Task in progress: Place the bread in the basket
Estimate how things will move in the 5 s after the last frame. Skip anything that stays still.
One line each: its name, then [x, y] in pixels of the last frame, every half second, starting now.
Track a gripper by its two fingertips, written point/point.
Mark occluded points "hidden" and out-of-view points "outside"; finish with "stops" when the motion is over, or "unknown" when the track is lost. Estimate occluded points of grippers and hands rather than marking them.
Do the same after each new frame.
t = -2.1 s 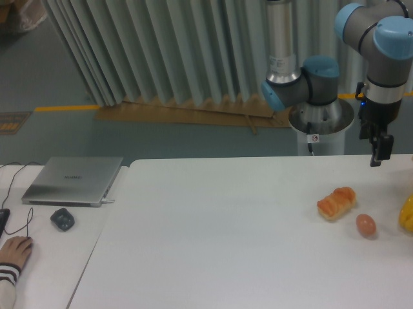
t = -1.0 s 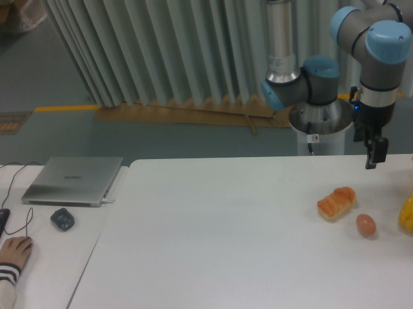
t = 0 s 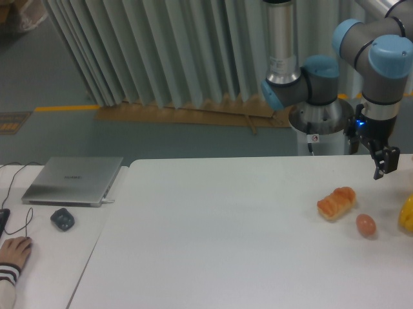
gripper: [376, 178]/[352, 155] [377, 179]/[354, 157] [358, 190]/[339, 165] [354, 196]/[335, 171] [349, 200]/[330, 174] [344, 209]/[327, 182] [350, 215]/[335, 189] [353, 216]/[338, 191] [351, 221]/[336, 195] [345, 217]/[330, 192] [334, 216]/[320, 191]

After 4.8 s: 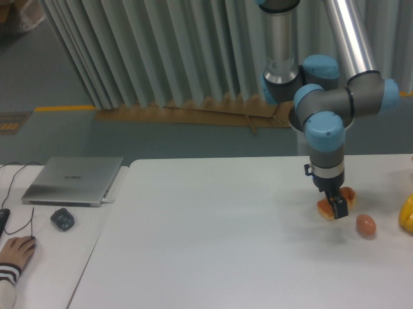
orange bread roll: [336, 203] [336, 203] [336, 203] [337, 203] [337, 205] [339, 206] [343, 204] [353, 196] [370, 187] [388, 178] hidden
gripper: [337, 217]/[322, 192] [334, 216]/[320, 191] [339, 216]/[325, 191] [344, 217]/[330, 194] [342, 214]/[334, 200] [341, 211]/[337, 204] [342, 210]/[338, 205] [351, 205]/[348, 200] [368, 189]/[364, 183] [396, 180]/[393, 174] outside

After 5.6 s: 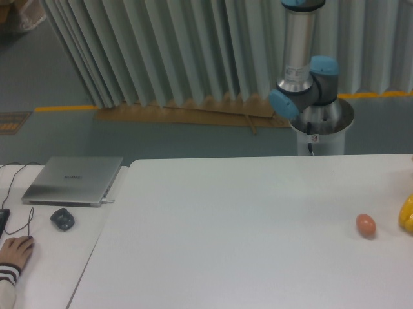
gripper: outside outside outside outside outside outside outside outside outside outside/[408, 168] [394, 186]/[382, 159]

